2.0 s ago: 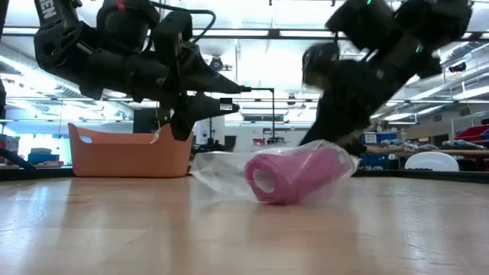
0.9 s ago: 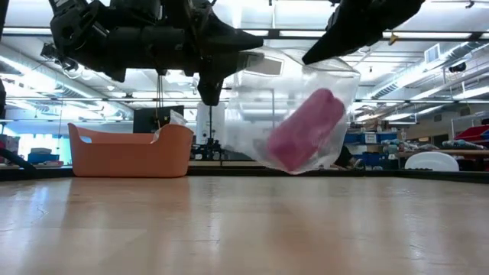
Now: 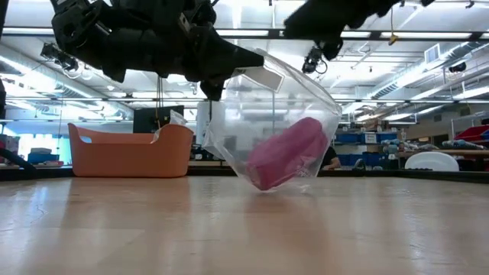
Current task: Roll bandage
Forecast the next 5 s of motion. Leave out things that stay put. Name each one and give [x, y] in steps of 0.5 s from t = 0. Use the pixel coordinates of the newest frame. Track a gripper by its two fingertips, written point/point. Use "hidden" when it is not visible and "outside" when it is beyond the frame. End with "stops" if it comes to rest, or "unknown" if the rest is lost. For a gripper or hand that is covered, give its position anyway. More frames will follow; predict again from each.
clear bag with pink bandage roll: [275, 125] [286, 119] [272, 125] [279, 125] [310, 119] [294, 125] [306, 117] [293, 117] [290, 115] [276, 117] [298, 117]
robot's left gripper: [262, 61]/[262, 61] [277, 52]/[276, 52] [277, 48]/[277, 48] [281, 52]/[281, 52] [284, 57]/[284, 57] [283, 60]/[283, 60] [286, 49]/[286, 49] [286, 47]/[286, 47] stops
robot's right gripper: [288, 23]/[286, 32] [278, 30]/[275, 45] [276, 40]/[276, 41] [278, 39]/[278, 39] [283, 39]/[283, 39] [287, 29]/[286, 35] [286, 27]/[283, 38] [284, 28]/[282, 36] [288, 29]/[285, 42] [283, 32]/[283, 34] [285, 32]/[284, 35]

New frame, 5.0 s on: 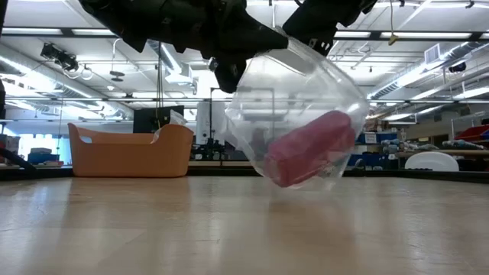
clear bag with pink bandage roll: [298, 117] [316, 105] [319, 105] [308, 108] [297, 110] [289, 113] [287, 110] [294, 108] [297, 106] [297, 100] [298, 98]
robot's left gripper: [287, 44]/[287, 44] [288, 41]/[288, 41] [289, 36]/[289, 36] [289, 38]/[289, 38] [289, 33]/[289, 33] [289, 33]/[289, 33] [289, 29]/[289, 29] [289, 27]/[289, 27] stops
robot's right gripper: [285, 32]/[284, 35] [282, 20]/[280, 26] [285, 16]/[280, 31] [279, 26]/[278, 30] [284, 31]/[284, 33] [299, 48]/[299, 50] [321, 65]/[320, 67] [346, 73]/[344, 75] [371, 80]/[369, 82] [395, 82]/[393, 84] [409, 84]/[393, 99]

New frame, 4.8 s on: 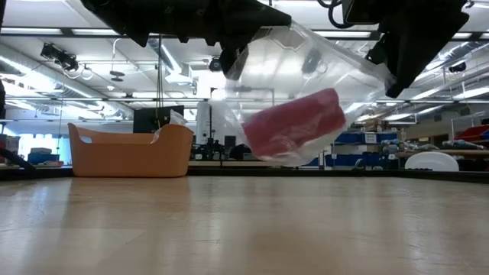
clear bag with pink bandage roll: [297, 96] [300, 100] [302, 104] [302, 100] [290, 64] [264, 36] [237, 8] [246, 22] [252, 27] [251, 38] [227, 66]
orange plastic basket: [131, 153] [131, 153] [131, 153] [131, 153] [131, 153] [131, 153] [131, 153] [134, 153] [156, 153] [182, 153] [186, 153]
robot's left gripper: [290, 22]/[290, 22] [288, 31]/[288, 31] [288, 32]/[288, 32] [288, 40]/[288, 38] [227, 44]/[229, 40] [145, 74]/[148, 76] [153, 108]/[153, 108] [148, 132]/[149, 132] [199, 146]/[199, 146] [222, 114]/[222, 114] [155, 86]/[155, 86]
robot's right gripper: [399, 90]/[391, 97] [406, 50]/[389, 73] [336, 49]/[326, 64] [322, 68]/[321, 68] [310, 33]/[310, 33] outside outside outside [267, 0]/[267, 0] outside [240, 39]/[240, 39]

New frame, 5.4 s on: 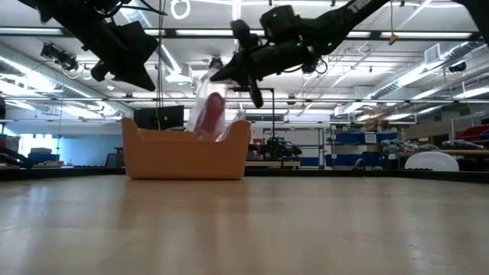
clear bag with pink bandage roll: [209, 108] [203, 134] [207, 137] [219, 140] [237, 142] [256, 144] [267, 143] stops
orange plastic basket: [186, 153] [186, 153] [186, 153] [195, 153] [211, 153] [227, 153] [235, 153] stops
robot's left gripper: [154, 88]/[154, 88] [155, 88]/[155, 88] [153, 98]/[153, 98] [170, 123]/[171, 123] [176, 153]/[176, 153] [213, 134]/[213, 134] [218, 51]/[218, 51] [168, 41]/[168, 41] [128, 43]/[128, 43] [124, 60]/[124, 60] [130, 59]/[130, 59]
robot's right gripper: [216, 76]/[216, 76] [211, 110]/[211, 110] [212, 110]/[218, 118] [247, 69]/[252, 78] [292, 102]/[293, 102] [300, 92]/[300, 93] [321, 61]/[321, 61] [362, 57]/[362, 57] [400, 43]/[400, 43] [399, 55]/[399, 55] [395, 70]/[395, 70]

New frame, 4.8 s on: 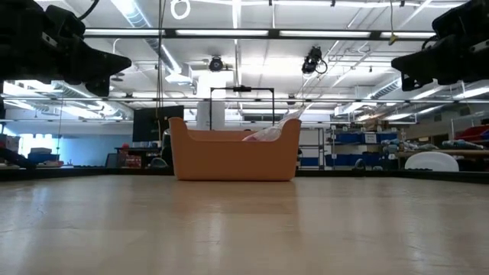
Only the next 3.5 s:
robot's left gripper: [129, 63]/[129, 63] [135, 71]/[135, 71] [135, 83]/[135, 83] stops
robot's right gripper: [393, 63]/[393, 63] [394, 71]/[394, 71] [388, 79]/[388, 79] [386, 84]/[385, 85] stops

